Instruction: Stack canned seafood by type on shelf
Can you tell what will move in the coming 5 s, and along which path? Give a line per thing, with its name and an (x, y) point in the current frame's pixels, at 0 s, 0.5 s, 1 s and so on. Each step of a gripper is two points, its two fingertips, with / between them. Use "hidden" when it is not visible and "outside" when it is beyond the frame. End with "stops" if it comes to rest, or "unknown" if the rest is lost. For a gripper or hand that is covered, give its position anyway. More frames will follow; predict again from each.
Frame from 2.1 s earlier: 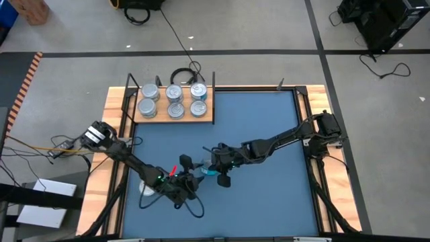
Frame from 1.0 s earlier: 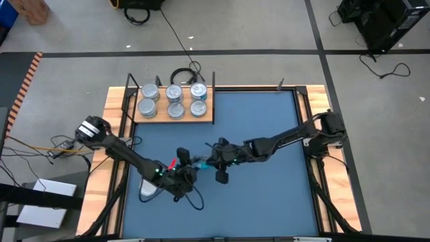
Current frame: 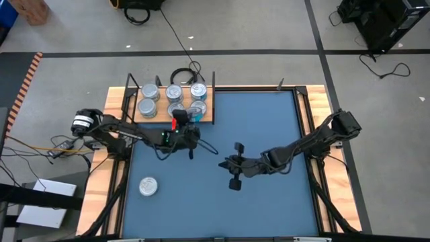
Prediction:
teal-labelled can: (194, 114) (196, 112) (198, 109) (198, 107) stops
robot's left gripper: (192, 114)/(193, 119) (194, 105)/(196, 110) (197, 106)/(198, 112) (197, 104)/(198, 114) (198, 102)/(200, 113) (195, 94)/(199, 104) (194, 117)/(194, 119) (193, 165)/(193, 166) (171, 194)/(171, 194) (160, 203)/(159, 208) (153, 201)/(154, 208)

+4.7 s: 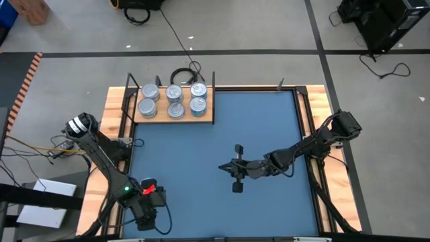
silver can: (148, 186) (148, 186) (148, 185) (148, 183) (148, 182) (148, 181) (149, 180) (154, 181) (165, 178) (178, 165) (182, 146)
robot's left gripper: (158, 206)/(157, 213) (152, 199)/(153, 206) (152, 195)/(154, 202) (152, 197)/(153, 201) (158, 200)/(158, 200) (152, 187)/(154, 193) (151, 184)/(152, 191) (154, 188)/(154, 188) (164, 192)/(164, 192) (179, 177)/(179, 177) (185, 157)/(185, 157)

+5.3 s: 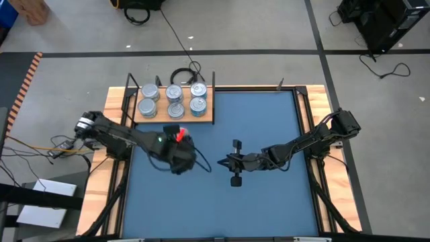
silver can: (180, 135) hidden hidden hidden hidden hidden hidden hidden hidden hidden (174, 107)
robot's left gripper: (183, 145)/(183, 145) (178, 121)/(178, 121) (180, 112)/(180, 112) (178, 110)/(178, 110) (178, 111)/(178, 111) (179, 111)/(179, 111) (178, 111)/(178, 112) (175, 112)/(176, 114) (183, 109)/(183, 110) (209, 113)/(209, 113) (214, 129)/(214, 129)

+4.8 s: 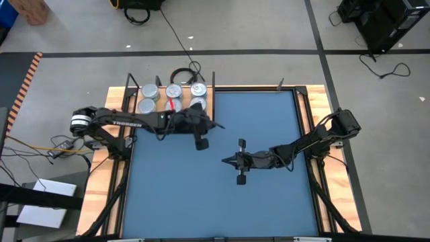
robot's left gripper: (215, 125)/(215, 126) (209, 130)/(209, 130) (196, 131)/(196, 131) (186, 131)/(186, 131) (187, 132)/(187, 132) (183, 134)/(183, 134) (181, 133)/(181, 133) (176, 135)/(176, 135) (166, 134)/(166, 134) (167, 138)/(167, 138) (169, 139)/(169, 139)
robot's right gripper: (222, 161)/(222, 161) (225, 157)/(225, 157) (230, 151)/(230, 151) (244, 148)/(244, 148) (245, 148)/(244, 147) (245, 147)/(245, 147) (253, 148)/(253, 148) (260, 145)/(260, 145) (265, 144)/(264, 144) (266, 147)/(266, 147) (268, 143)/(268, 143)

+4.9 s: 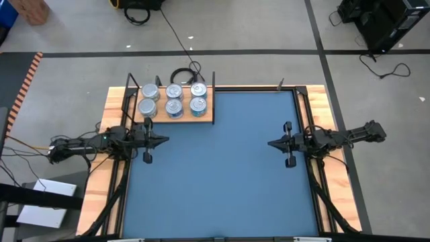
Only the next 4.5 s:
robot's left gripper: (168, 139)/(168, 139) (169, 137)/(169, 137) (168, 134)/(168, 134) (169, 136)/(169, 136) (168, 135)/(168, 135) (167, 129)/(167, 129) stops
robot's right gripper: (267, 144)/(267, 144) (269, 143)/(269, 143) (269, 138)/(269, 138) (269, 138)/(269, 138) (268, 137)/(269, 136) (265, 137)/(265, 137) (266, 132)/(266, 131) stops

